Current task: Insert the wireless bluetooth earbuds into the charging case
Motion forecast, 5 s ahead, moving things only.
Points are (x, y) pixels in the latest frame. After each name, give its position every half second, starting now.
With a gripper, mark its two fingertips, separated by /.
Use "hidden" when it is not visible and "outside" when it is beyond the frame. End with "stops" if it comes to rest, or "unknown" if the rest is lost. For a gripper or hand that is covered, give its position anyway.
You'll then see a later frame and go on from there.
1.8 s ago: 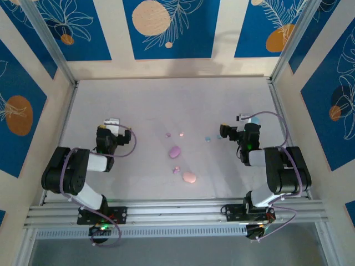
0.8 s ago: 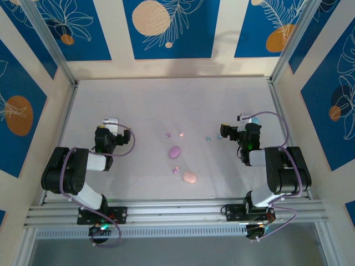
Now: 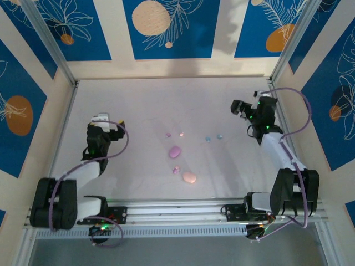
blue charging case: hidden (254, 122) (254, 122) (254, 122) (250, 123) (241, 125) (236, 127) (234, 128) (232, 131) (231, 136) (230, 136)
robot's left gripper: (99, 122)/(119, 121) (105, 128)/(121, 123) (126, 132)/(141, 128) (154, 134)/(170, 136) (153, 132)/(170, 133) stops
robot's right gripper: (236, 103)/(254, 108) (251, 120)/(262, 132) (248, 118)/(259, 126) (249, 119)/(259, 125) (246, 121)/(254, 126) (236, 122)/(242, 126) (229, 124)/(238, 130) (227, 114)/(236, 119) (227, 122)/(236, 127) (227, 133)/(236, 138) (227, 132)/(239, 135)

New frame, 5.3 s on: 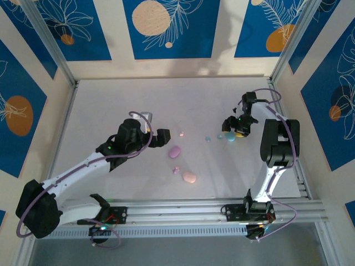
blue charging case: (230, 136) (229, 137) (230, 137) (230, 137) (231, 137) (216, 112) (202, 118) (189, 123) (186, 123) (185, 121) (188, 117)
robot's left gripper: (152, 131)/(169, 132) (153, 130)/(169, 132) (153, 130)/(169, 132) (152, 131)/(169, 131) (140, 130)/(156, 130) (153, 124)/(165, 124) (168, 120)/(177, 121) (179, 124)/(187, 126) (183, 125)/(187, 126) (181, 121)/(183, 120) (184, 116)/(185, 115)
robot's right gripper: (224, 132)/(235, 135) (223, 134)/(234, 136) (227, 135)/(236, 137) (225, 137)/(234, 137) (226, 137)/(234, 137) (210, 116)/(217, 114) (184, 132)/(187, 124) (183, 130)/(186, 122) (181, 131)/(184, 123) (189, 130)/(195, 118) (189, 127)/(195, 114)

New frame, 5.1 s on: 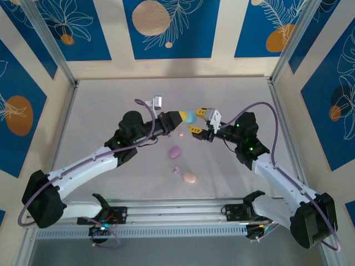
blue charging case: (189, 116) (190, 116) (190, 118) (186, 122) (186, 125) stops
robot's left gripper: (185, 116)/(186, 115) (185, 115)/(186, 114) (182, 116)/(187, 116) (178, 125)/(183, 139) (181, 125)/(185, 138) (183, 126)/(186, 135) (184, 125)/(187, 136) (184, 125)/(187, 135) (184, 125)/(187, 135) stops
robot's right gripper: (188, 126)/(194, 114) (189, 122)/(193, 113) (191, 123)/(192, 115) (189, 129)/(188, 122) (188, 132)/(187, 125) stops

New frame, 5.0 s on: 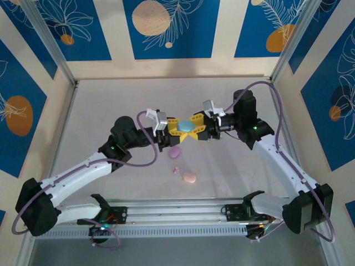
robot's right gripper: (188, 132)/(187, 124) (189, 132)/(188, 122) (189, 122)/(189, 114) (187, 121)/(188, 113) (198, 117)/(201, 108) (193, 131)/(194, 119) (190, 132)/(190, 119) (187, 131)/(188, 119) stops

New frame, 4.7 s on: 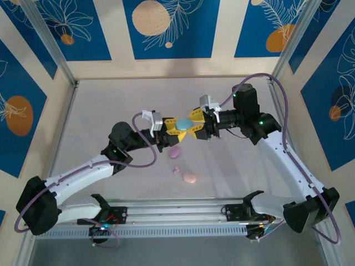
robot's left gripper: (184, 125)/(185, 132) (185, 130)/(186, 137) (185, 130)/(186, 137) (185, 129)/(187, 140) (187, 127)/(190, 140) (188, 130)/(190, 139) (188, 131)/(190, 138) (187, 130)/(189, 137) (184, 129)/(186, 136) stops
robot's right gripper: (188, 130)/(188, 119) (189, 126)/(189, 116) (187, 123)/(187, 119) (186, 123)/(187, 121) (185, 123)/(185, 121) (185, 123)/(186, 121) (185, 123)/(186, 120) (192, 117)/(197, 105) (221, 115)/(226, 117) (209, 131)/(214, 133) (206, 133)/(212, 135)

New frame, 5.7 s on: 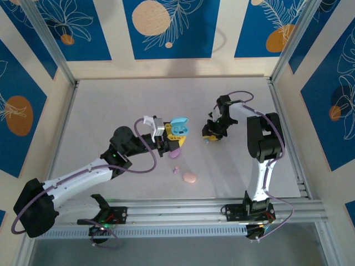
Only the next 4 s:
blue earbud: (206, 141) (203, 142) (200, 144) (199, 144) (199, 144) (199, 144) (198, 138) (196, 129) (194, 121)
robot's right gripper: (203, 137)/(209, 139) (203, 138)/(208, 139) (199, 142)/(204, 143) (199, 141)/(204, 142) (195, 139)/(201, 139) (195, 142)/(200, 141) (196, 143)/(200, 142) (197, 143)/(199, 142) (193, 117)/(194, 119)

